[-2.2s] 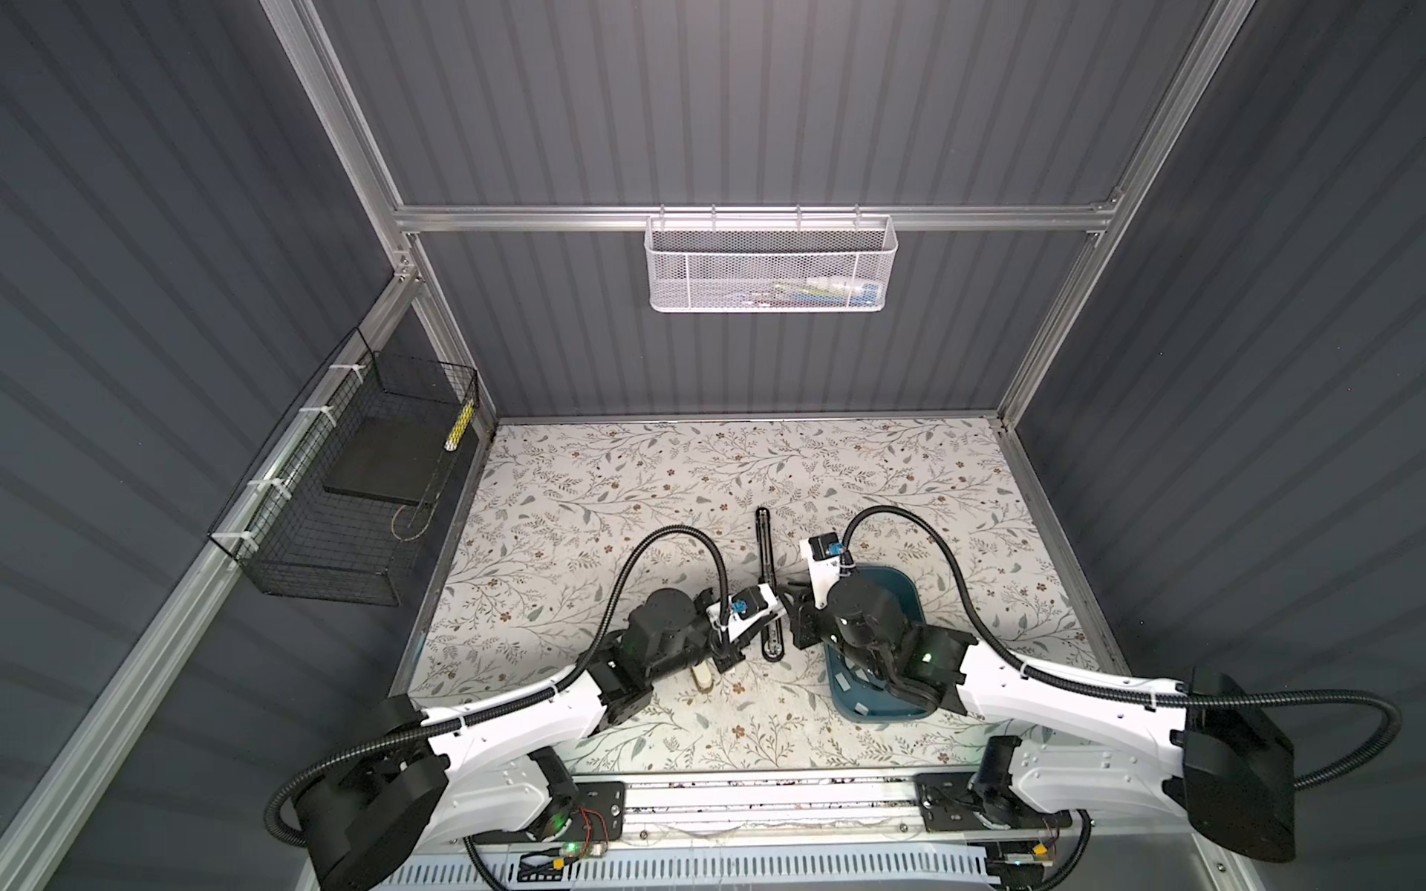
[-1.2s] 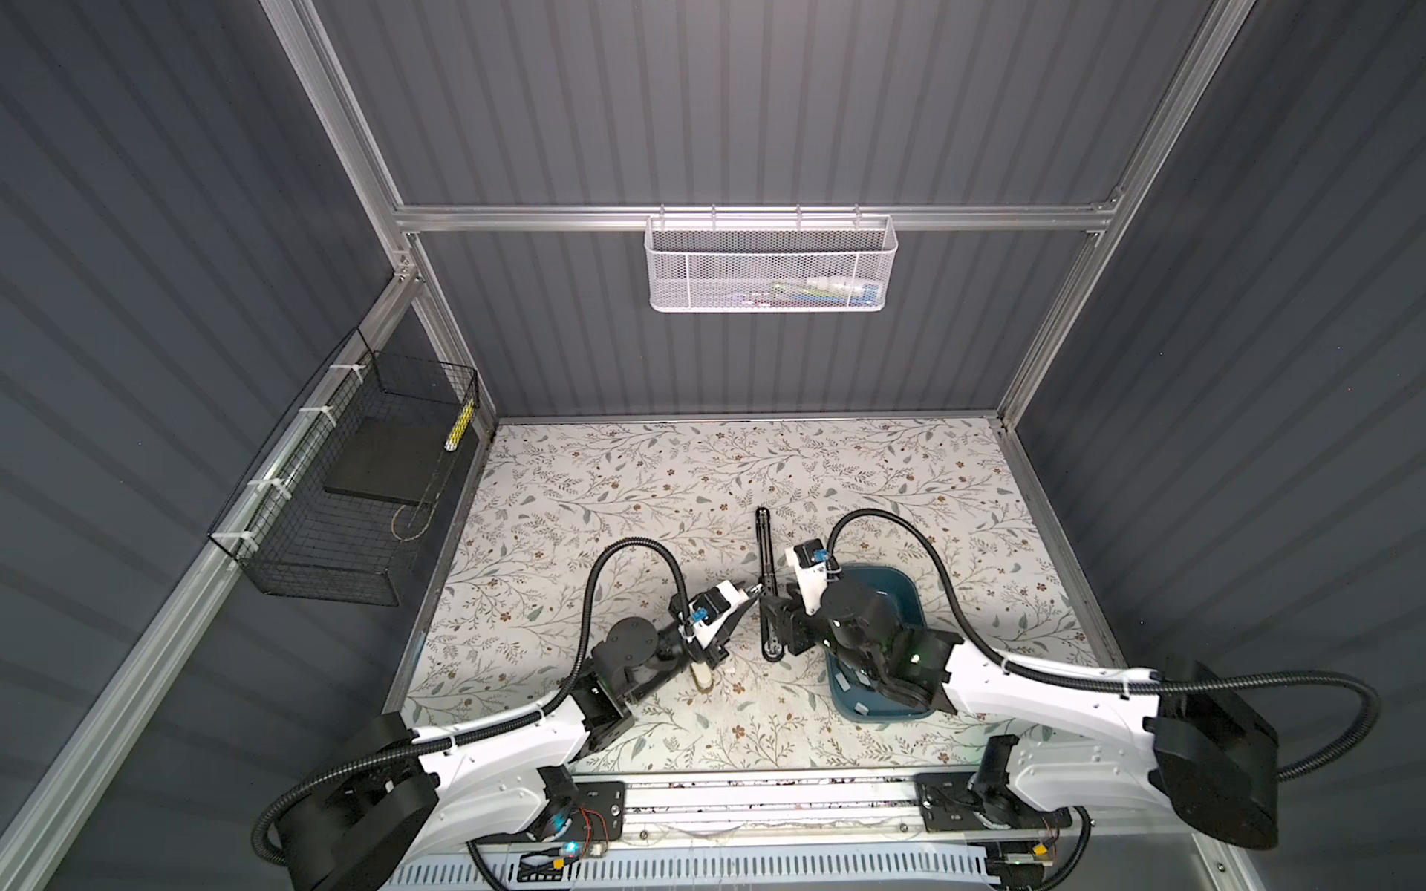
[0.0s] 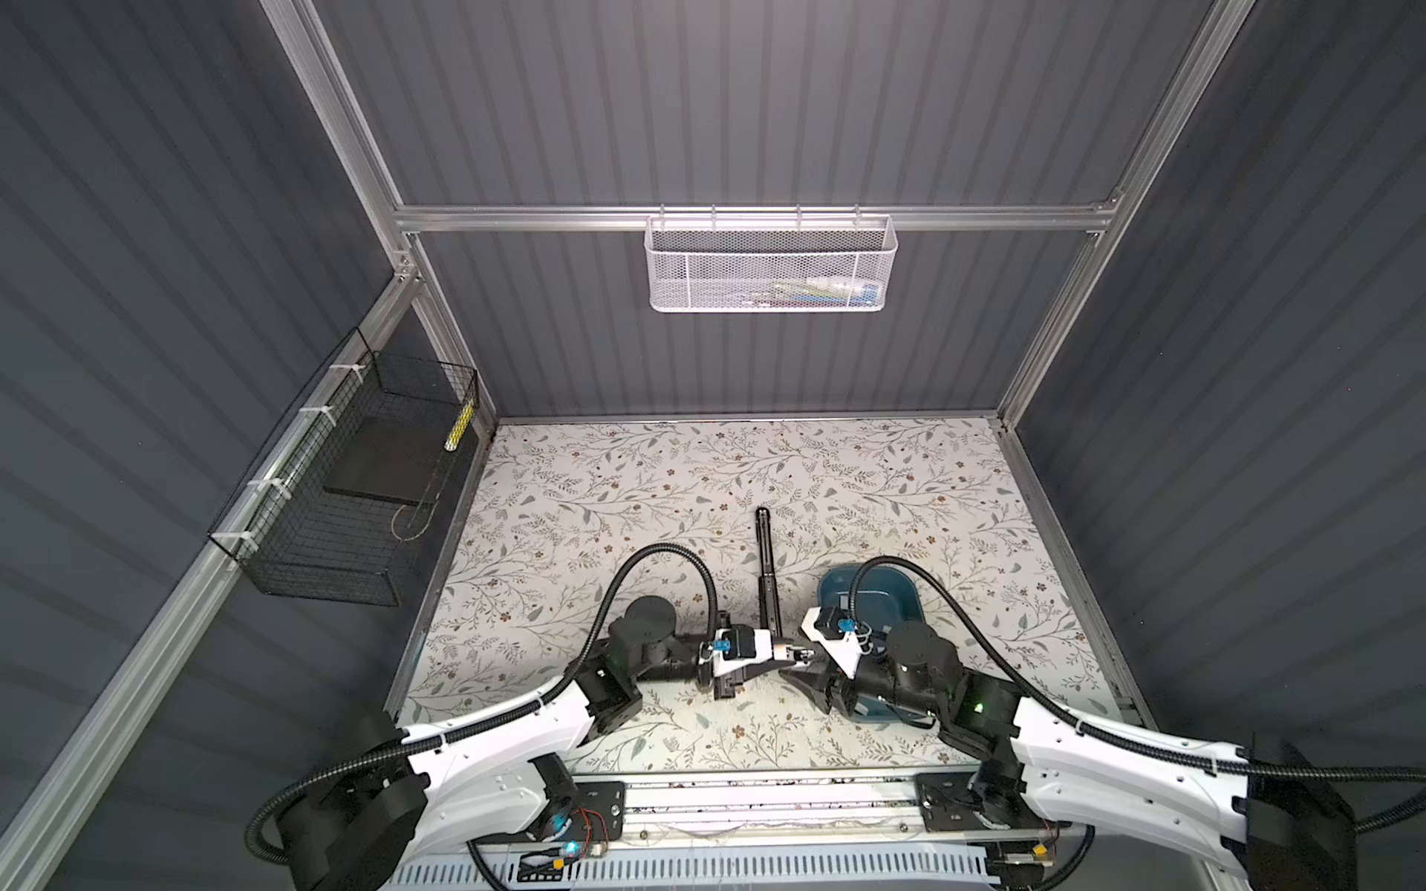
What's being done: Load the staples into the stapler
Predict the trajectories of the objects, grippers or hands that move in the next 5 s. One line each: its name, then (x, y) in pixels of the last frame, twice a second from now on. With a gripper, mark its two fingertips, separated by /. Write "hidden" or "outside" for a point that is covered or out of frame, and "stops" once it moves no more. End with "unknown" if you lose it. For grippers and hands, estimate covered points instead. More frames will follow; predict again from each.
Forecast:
pink mini stapler: (789, 655) (793, 663) (793, 664) (794, 649) (798, 599) hidden hidden hidden hidden (738, 613) (738, 613)
robot's left gripper: (793, 645)/(795, 663) (799, 654)/(799, 672) (800, 658)/(799, 676) (797, 627)/(800, 678) (652, 555)/(712, 575) (589, 566)/(653, 556) (578, 568)/(642, 553) (579, 569)/(642, 553) (579, 569)/(643, 554) (580, 569)/(644, 554) (647, 490)/(715, 500)
robot's right gripper: (780, 672)/(798, 633) (779, 679)/(791, 645) (776, 679)/(786, 646) (778, 670)/(784, 651) (775, 620)/(787, 608) (707, 604)/(722, 596) (726, 612)/(741, 606) (725, 618)/(744, 611) (712, 618)/(751, 604) (737, 607)/(790, 592) (782, 595)/(836, 583)

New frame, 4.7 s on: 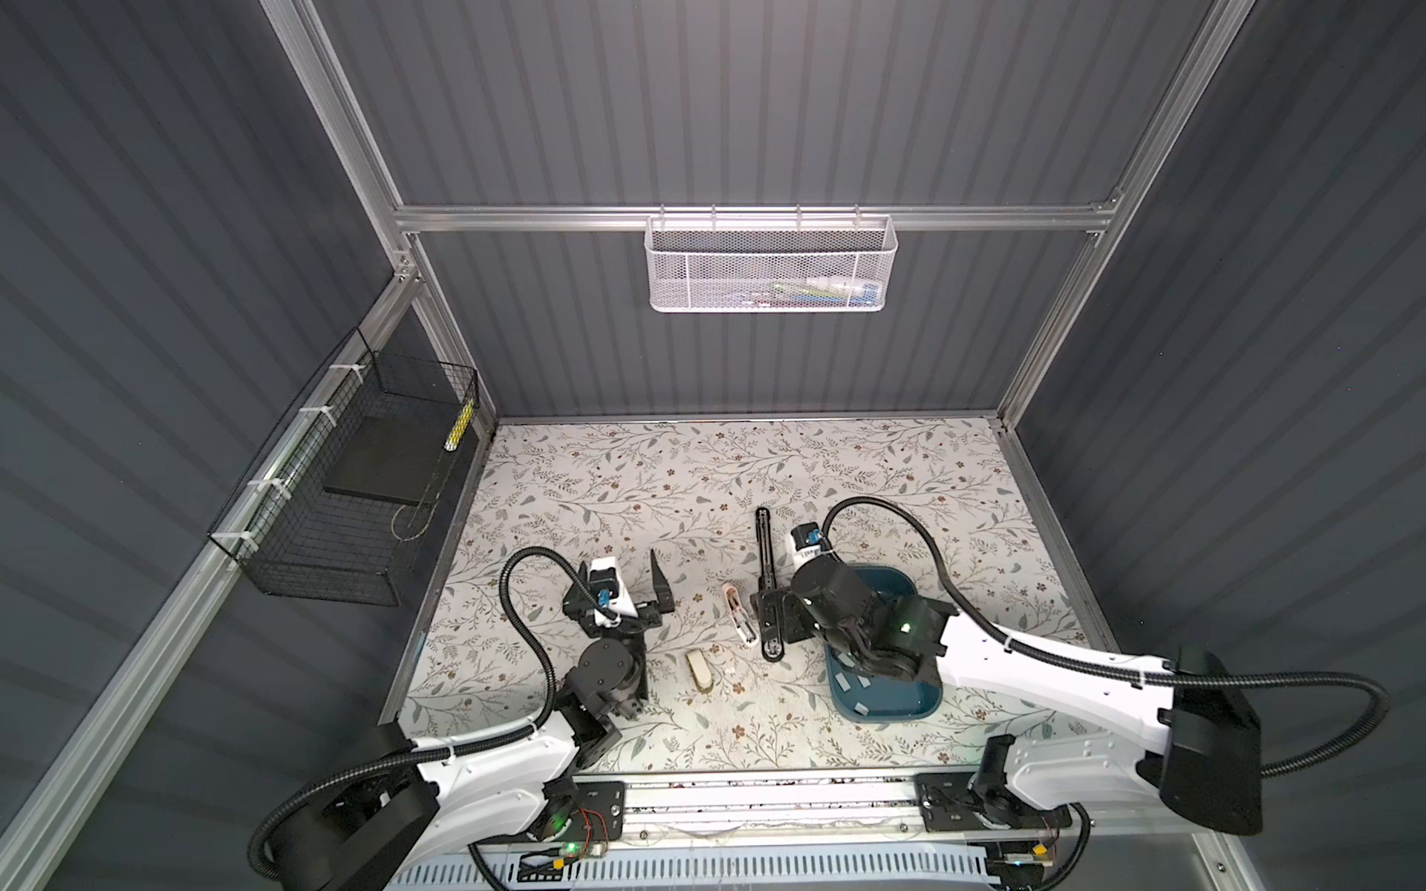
robot's left gripper: (589, 563)/(653, 553) (679, 461)/(746, 486) (702, 476)/(716, 539) (720, 611)/(686, 659) (728, 662)/(696, 692) (721, 660)/(690, 689) (716, 665)/(692, 686) (715, 664)/(696, 681) (714, 664)/(694, 680) (710, 666)/(699, 675) (772, 593)/(767, 608)
robot's right gripper: (752, 599)/(806, 585) (802, 596)/(855, 586) (833, 593)/(887, 587) (852, 588)/(907, 588) (856, 589)/(912, 590) (843, 593)/(899, 592) (841, 592)/(896, 591) (841, 591)/(896, 590) (841, 592)/(896, 591) (841, 593)/(897, 592) (852, 585)/(905, 591)

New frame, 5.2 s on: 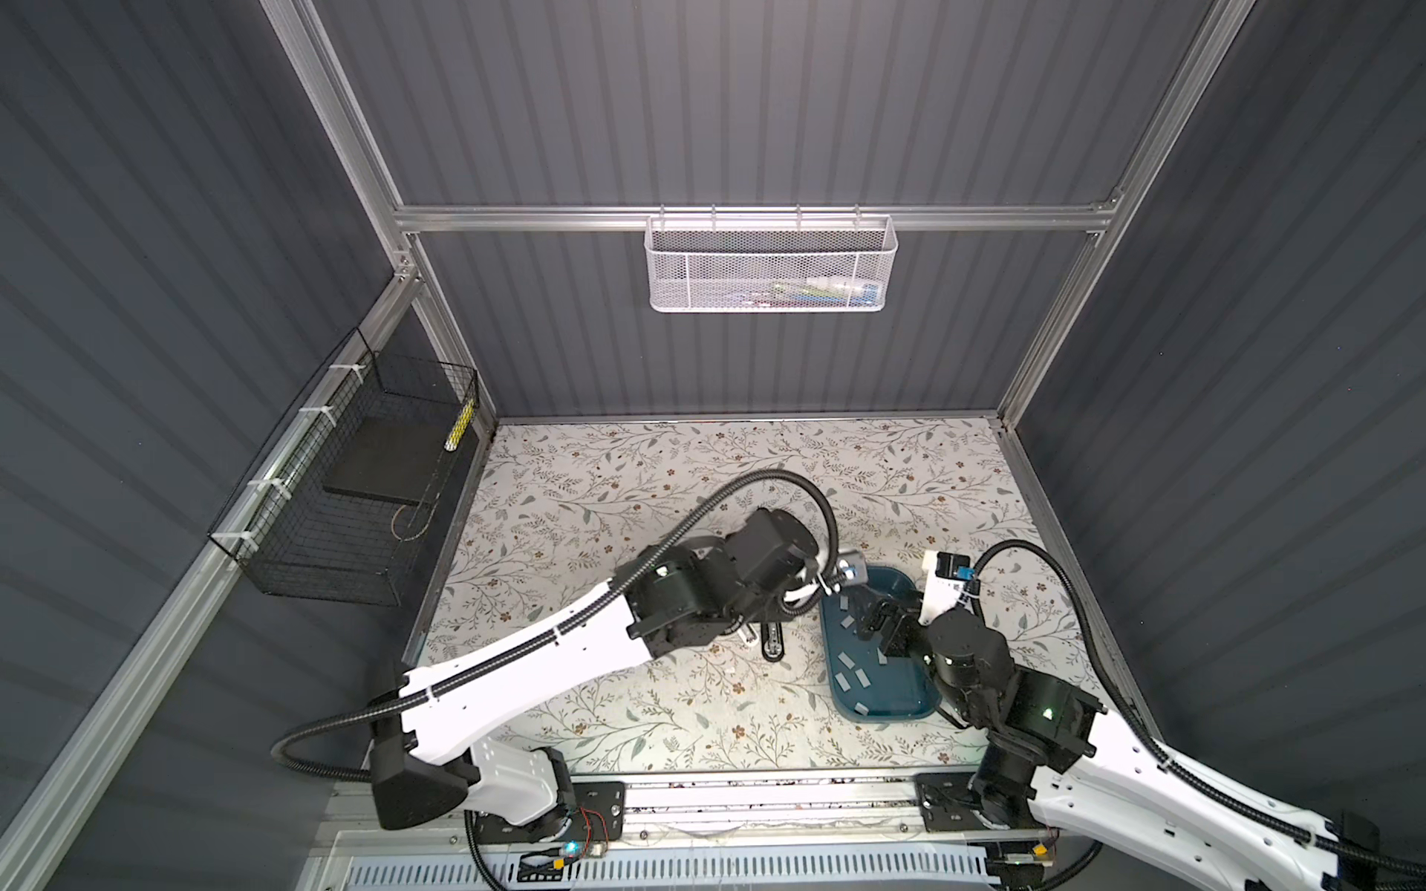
beige mini stapler: hidden hidden (741, 570) (771, 593) (791, 613) (791, 613) (790, 610) (787, 607) (781, 601) (779, 606) (797, 646)
robot's left gripper: (785, 548)/(788, 565) (729, 560)/(740, 569) (730, 565)/(740, 572) (775, 594)/(782, 606) (786, 610)/(792, 624) (786, 612)/(791, 625) (783, 609)/(789, 622) (774, 607)/(781, 621) (765, 598)/(773, 612) (764, 599)/(772, 613) (788, 638)/(790, 655)
robot's right gripper: (854, 586)/(906, 591) (843, 595)/(895, 596) (801, 600)/(839, 596) (817, 602)/(838, 599) (799, 609)/(819, 605) (793, 609)/(812, 604) (799, 602)/(810, 600) (804, 597)/(815, 596) (803, 603)/(817, 601) (806, 619)/(839, 600) (809, 699)/(825, 646)

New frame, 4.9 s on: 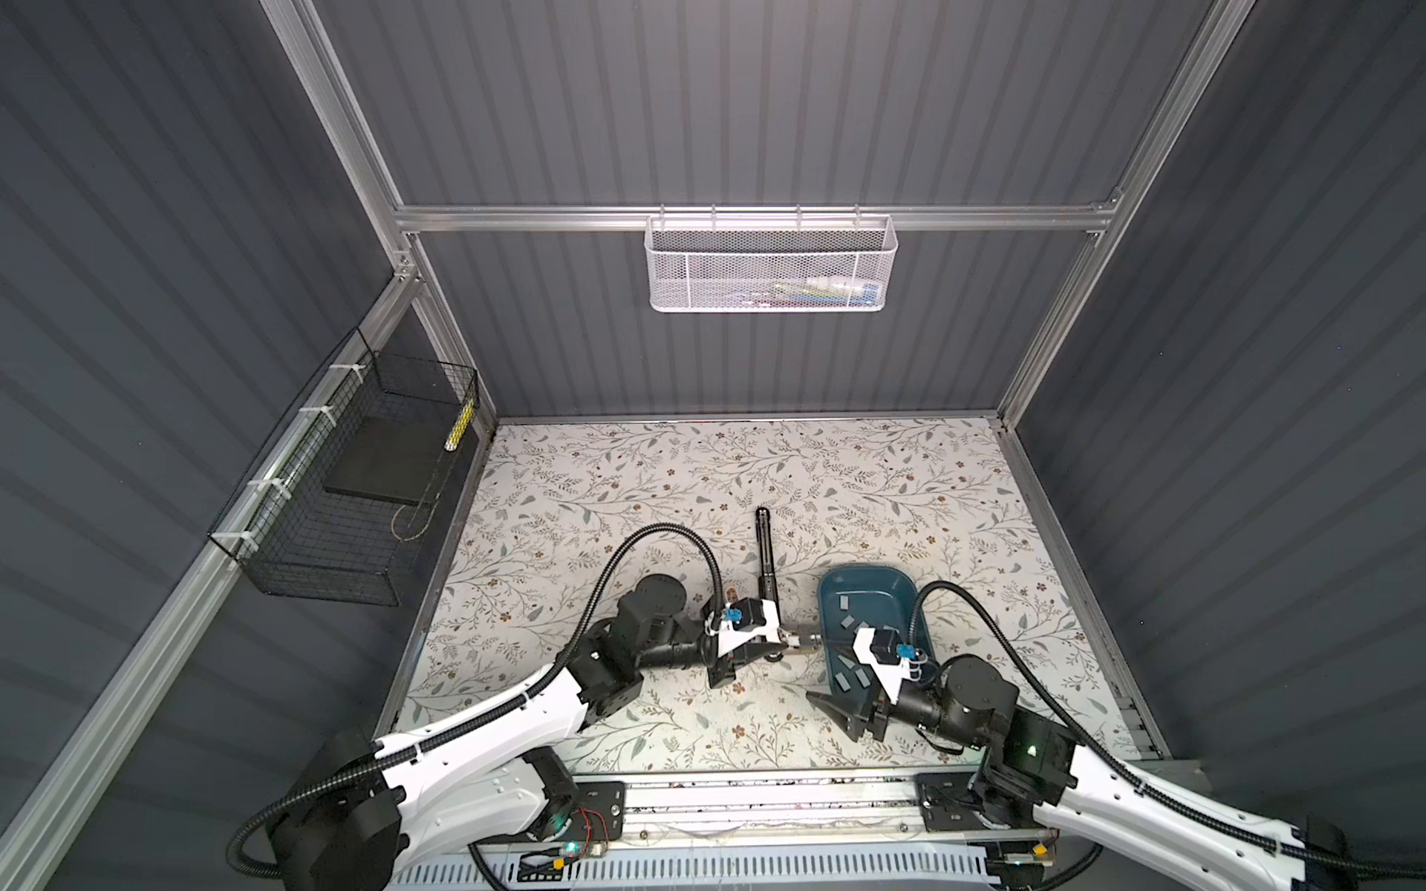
beige mini stapler: (795, 642) (802, 664) (800, 662) (793, 646) (841, 590) (742, 595) hidden hidden hidden (697, 635) (697, 635)
robot's left gripper: (784, 630)/(787, 647) (797, 653)/(797, 670) (799, 655)/(799, 672) (795, 644)/(796, 667) (645, 545)/(705, 562) (564, 563)/(621, 544) (550, 571)/(604, 545) (551, 576)/(605, 550) (551, 576)/(605, 550) (552, 575)/(606, 549) (571, 570)/(625, 552)
robot's right gripper: (807, 693)/(826, 644) (801, 705)/(815, 656) (795, 691)/(807, 652) (794, 678)/(799, 661) (839, 602)/(853, 598) (740, 616)/(755, 610) (685, 635)/(700, 628) (688, 634)/(702, 629) (681, 638)/(705, 629) (692, 630)/(723, 619) (810, 600)/(847, 597)

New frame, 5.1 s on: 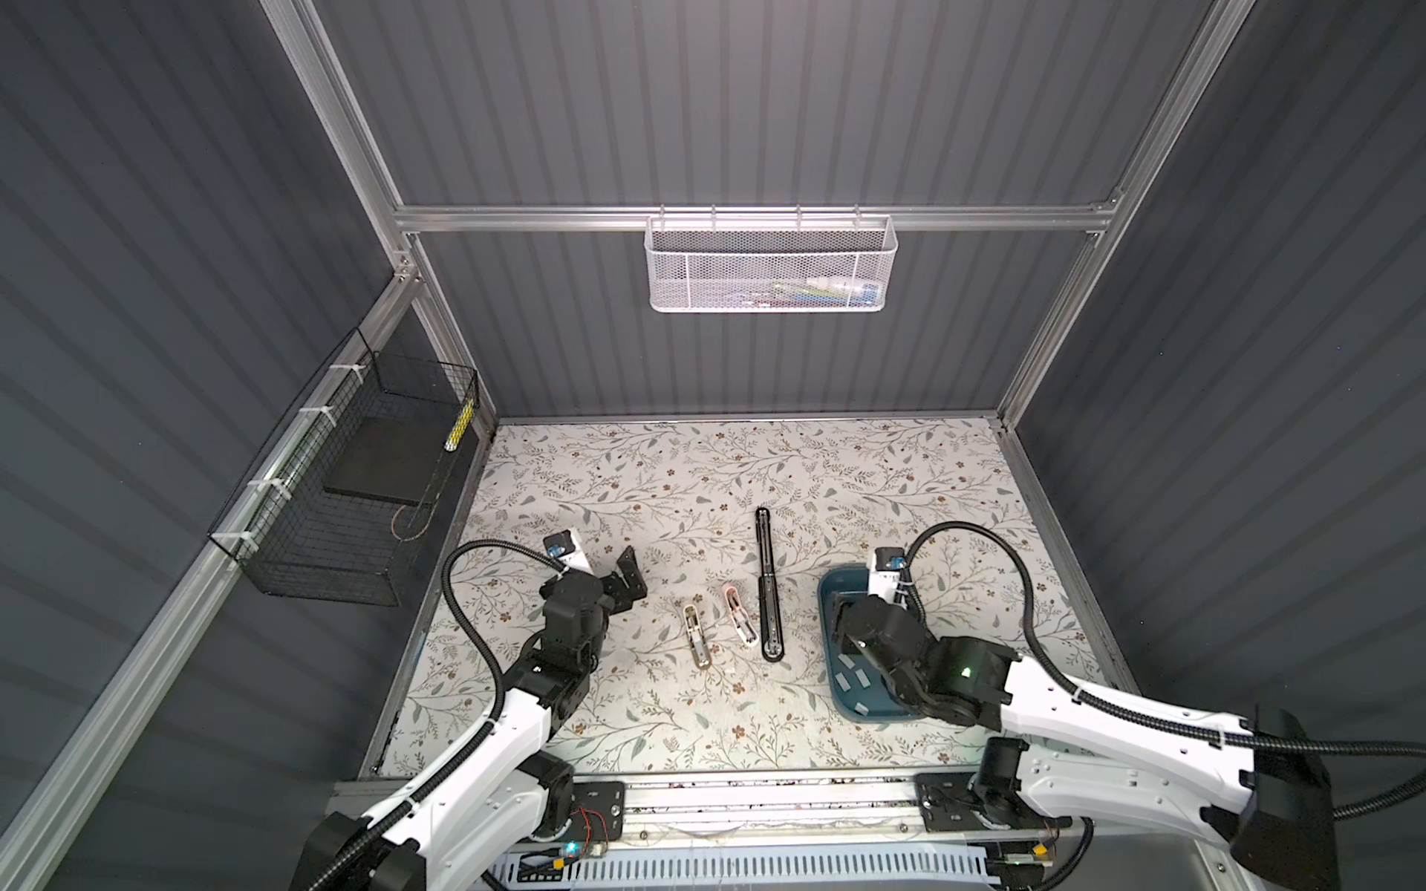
robot's right gripper: (832, 595)/(871, 596) (849, 605)/(893, 611) (843, 592)/(902, 600) (835, 604)/(884, 609) (832, 605)/(864, 607) (833, 600)/(854, 602) (837, 598)/(846, 599) (848, 599)/(856, 600) (858, 596)/(865, 596) (856, 592)/(863, 592) (800, 594)/(806, 593)

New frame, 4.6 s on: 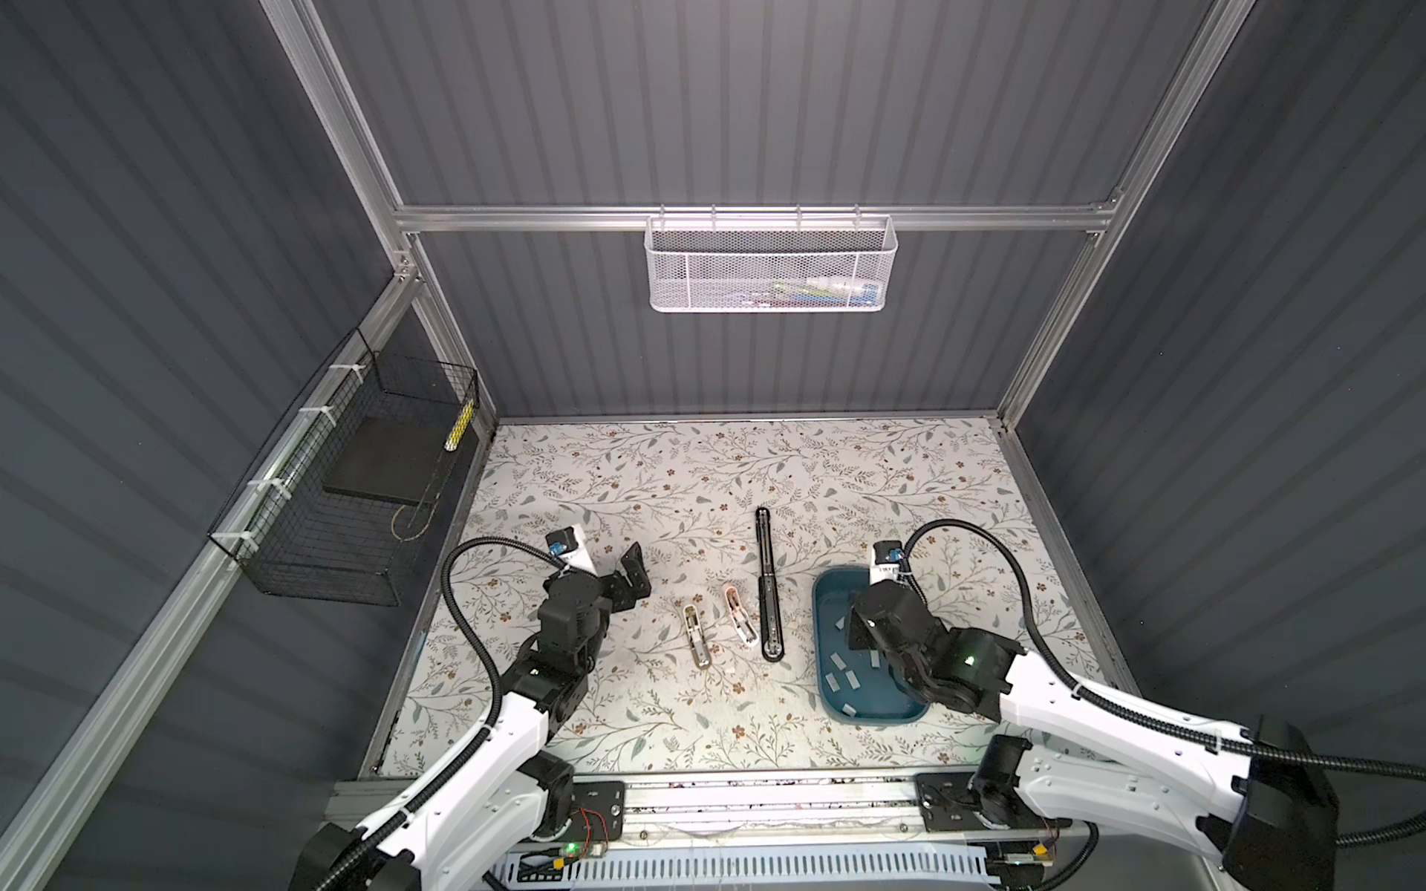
robot's right gripper: (851, 596)/(857, 596) (785, 595)/(792, 594) (766, 607)/(773, 605) (771, 631)/(778, 629) stops

